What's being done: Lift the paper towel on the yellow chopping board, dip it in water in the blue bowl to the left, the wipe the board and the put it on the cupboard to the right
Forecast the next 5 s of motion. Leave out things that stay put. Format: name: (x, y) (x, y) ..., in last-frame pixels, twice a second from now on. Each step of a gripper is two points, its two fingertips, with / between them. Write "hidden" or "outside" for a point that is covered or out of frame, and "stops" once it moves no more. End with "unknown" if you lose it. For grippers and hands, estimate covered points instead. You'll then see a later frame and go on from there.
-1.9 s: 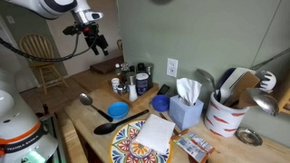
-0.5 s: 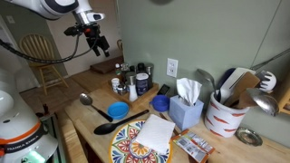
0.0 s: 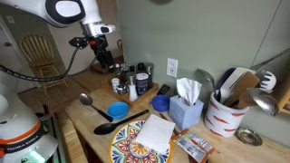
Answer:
gripper: (112, 73)/(105, 69) (118, 93)/(113, 84) (126, 110)/(124, 99) (128, 113)/(126, 101) (131, 116)/(131, 104) (140, 126)/(142, 111) (146, 133)/(150, 117) (151, 137)/(156, 121) (154, 137)/(158, 127) stops

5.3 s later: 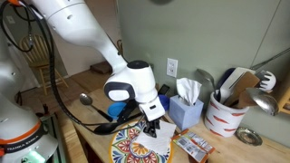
white paper towel: (157, 135) (157, 135) (154, 133) (148, 127) (141, 122) (131, 114) (126, 110) (121, 109) (116, 109) (114, 112) (112, 113)
gripper: (155, 136)/(158, 129) (154, 135)/(157, 129) (156, 131)/(156, 131) (156, 132)/(156, 131) (145, 120)/(145, 119) (128, 109)/(128, 108) (127, 107)/(127, 107) (119, 105)/(119, 105) (116, 106)/(116, 105) (113, 109)/(113, 109) (111, 111)/(111, 111)

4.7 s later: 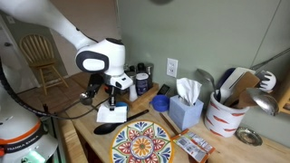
white paper towel: (112, 113) (112, 112) (112, 112) (112, 113) (112, 123) (113, 132) (117, 141) (123, 141) (130, 140) (137, 138) (147, 136)
gripper: (112, 110)/(112, 110) (111, 112)/(111, 112) (113, 110)/(113, 110) (112, 108)/(111, 108) (113, 113)/(113, 112) (114, 130)/(115, 130) (119, 138)/(119, 138) (127, 138)/(127, 138) (132, 139)/(132, 139) (137, 136)/(137, 135) (148, 132)/(148, 132)

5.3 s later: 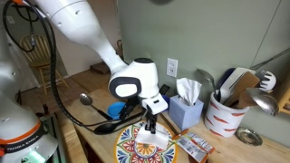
white paper towel: (153, 135) (157, 149) (151, 153) (138, 146) (137, 138) (149, 133) (154, 147) (153, 152) (153, 149) (152, 137) (146, 134)
round yellow-rimmed patterned chopping board: (146, 149) (146, 154) (146, 156) (145, 153) (145, 150) (144, 149) (144, 156) (143, 159) (143, 159) (145, 154) (147, 149)
gripper: (153, 133)/(153, 132) (159, 145)/(159, 145) (154, 151)/(154, 151) (138, 147)/(138, 147) (133, 134)/(134, 134) (148, 129)/(148, 129) (156, 143)/(156, 142) (156, 152)/(156, 151) (155, 146)/(155, 146) (152, 131)/(153, 131) (149, 123)/(149, 123)

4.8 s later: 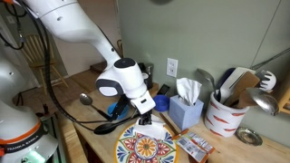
white paper towel: (150, 128) (141, 142) (134, 147) (130, 148) (133, 156) (138, 155) (141, 146) (139, 143) (133, 154) (141, 157) (147, 147)
gripper: (150, 123)/(150, 123) (144, 133)/(144, 133) (136, 141)/(136, 140) (131, 141)/(131, 141) (134, 152)/(135, 152) (145, 153)/(145, 153) (148, 139)/(148, 139) (139, 137)/(139, 137) (134, 155)/(135, 155) (145, 158)/(145, 158) (150, 140)/(150, 140)

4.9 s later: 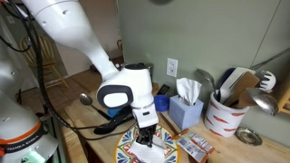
white paper towel: (148, 150) (142, 139) (147, 144) (150, 145) hidden hidden hidden hidden hidden hidden hidden
gripper: (150, 146)/(150, 145) (144, 133)/(144, 133) (143, 143)/(143, 142) (153, 136)/(153, 135) (155, 138)/(155, 138) outside outside outside outside outside outside

